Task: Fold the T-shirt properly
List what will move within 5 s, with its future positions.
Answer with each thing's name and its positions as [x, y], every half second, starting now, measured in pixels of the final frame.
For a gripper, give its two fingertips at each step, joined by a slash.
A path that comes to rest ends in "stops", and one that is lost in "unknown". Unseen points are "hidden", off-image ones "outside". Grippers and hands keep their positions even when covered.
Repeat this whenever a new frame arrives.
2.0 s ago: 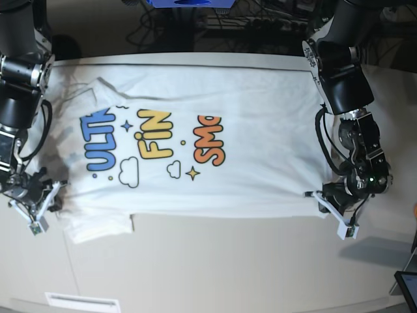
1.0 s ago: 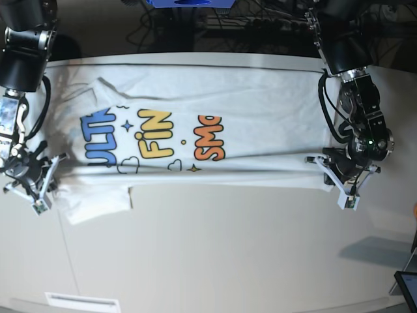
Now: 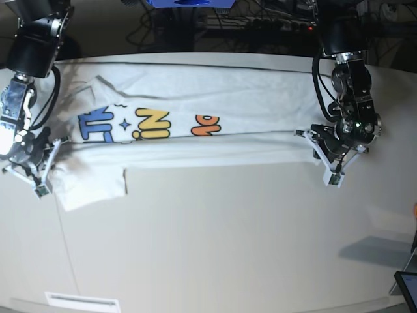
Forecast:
white printed T-shirt: [185, 119] [184, 117] [184, 115] [184, 115] [184, 115] [184, 115] [184, 114] [185, 112] [186, 111] [186, 108] [186, 106]
left gripper: [49, 170]/[53, 166] [53, 160]/[57, 156] [43, 184]/[49, 174] [63, 205]/[70, 193] [74, 204]/[79, 193] [70, 202]/[74, 197] [61, 195]/[64, 191] [50, 185]/[53, 182] [39, 176]/[43, 173] [37, 162]/[41, 160] [36, 148]/[39, 146]
right gripper: [314, 155]/[318, 158] [311, 151]/[315, 155] [318, 149]/[322, 152] [320, 149]/[324, 151] [321, 149]/[324, 151] [321, 149]/[324, 151] [321, 148]/[324, 151] [321, 148]/[324, 150] [321, 147]/[324, 150] [324, 141]/[328, 143] [328, 134]/[332, 136]

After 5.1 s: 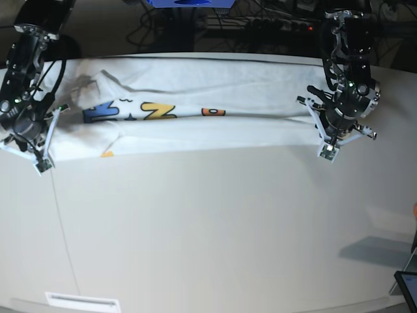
white printed T-shirt: [186, 105] [186, 104] [186, 103] [186, 102] [186, 102] [186, 102] [186, 102] [186, 102] [183, 110] [176, 131] [156, 136]
left gripper: [35, 145]/[39, 143] [39, 135]/[43, 133] [43, 125]/[47, 123] [47, 115]/[51, 113] [42, 116]/[50, 113] [27, 119]/[40, 116] [26, 125]/[42, 122] [59, 120]/[69, 118] [68, 126]/[73, 124] [56, 144]/[61, 142] [32, 146]/[37, 145]
right gripper: [328, 133]/[332, 135] [328, 127]/[332, 129] [327, 121]/[331, 123] [326, 115]/[330, 117] [312, 114]/[341, 124] [298, 138]/[333, 141] [304, 137]/[309, 138] [307, 113]/[312, 114] [303, 108]/[307, 108] [284, 130]/[288, 132] [267, 133]/[272, 135]

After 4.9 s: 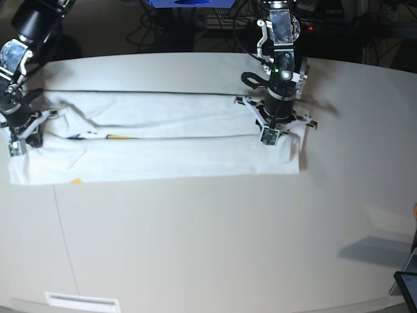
white printed T-shirt: [158, 136] [147, 136] stops
left gripper: [34, 146]/[39, 145] [25, 145]/[29, 144] stops
right gripper: [266, 133]/[270, 134] [274, 135]/[278, 136] [285, 158]/[291, 159] [276, 149]/[281, 150] [297, 142]/[302, 143] [321, 151]/[339, 151] [323, 135]/[356, 135] [303, 140]/[326, 140] [291, 144]/[311, 142] [275, 149]/[293, 146] [259, 156]/[264, 159]

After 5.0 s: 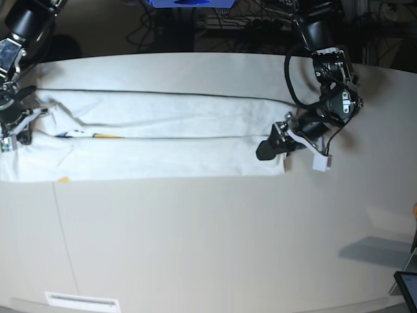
white printed T-shirt: [147, 136] [147, 139] [128, 141] [106, 140] [102, 140] [101, 140] [100, 140] [100, 141] [99, 141] [98, 140] [95, 138]
right gripper: [258, 156]/[264, 159] [267, 159]/[272, 163] [225, 161]/[229, 165] [159, 165]/[164, 170] [130, 160]/[134, 164] [125, 165]/[129, 170] [104, 169]/[110, 176] [83, 172]/[90, 182] [77, 172]/[85, 184] [146, 154]/[152, 159] [141, 149]/[147, 153]

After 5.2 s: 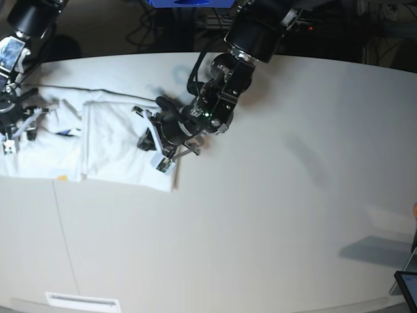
white printed T-shirt: [94, 137] [101, 131] [109, 126] [116, 120] [132, 124] [130, 124] [129, 124] [129, 124] [129, 124] [132, 123] [135, 123]
left gripper: [17, 142]/[33, 139] [19, 141]/[35, 138] [21, 140]/[38, 136] [23, 140]/[40, 135] [20, 147]/[37, 143] [16, 141]/[27, 136] [19, 132]/[23, 127] [32, 137]/[37, 131] [40, 134]/[45, 129] [56, 135]/[60, 130] [57, 128]/[61, 123]
right gripper: [138, 146]/[144, 150] [155, 135]/[161, 138] [173, 123]/[179, 127] [190, 112]/[196, 115] [216, 117]/[222, 119] [259, 121]/[265, 123] [297, 124]/[303, 126] [288, 127]/[294, 129] [271, 131]/[277, 132] [264, 132]/[269, 134] [235, 136]/[241, 139]

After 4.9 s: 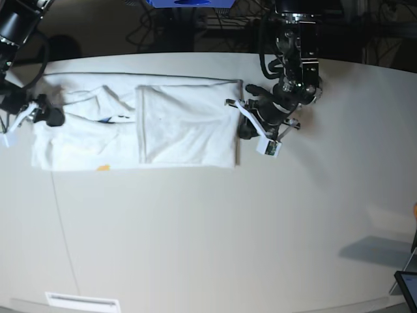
white printed T-shirt: [137, 122] [127, 126] [117, 132] [104, 136] [92, 141] [84, 147] [82, 150] [77, 153] [73, 155] [86, 156] [98, 160]
left gripper: [59, 125]/[63, 121] [48, 138]/[53, 133] [42, 149]/[46, 144] [33, 155]/[38, 151] [23, 162]/[29, 159] [17, 172]/[23, 168] [24, 177]/[29, 174] [19, 180]/[24, 177] [16, 182]/[22, 180] [52, 179]/[57, 178] [86, 180]/[91, 179]
right gripper: [239, 136]/[245, 139] [218, 138]/[223, 140] [207, 145]/[212, 148] [185, 149]/[190, 152] [167, 153]/[173, 156] [165, 155]/[170, 159] [162, 161]/[167, 164] [154, 164]/[159, 168] [145, 162]/[150, 166] [149, 163]/[155, 167] [167, 166]/[174, 170]

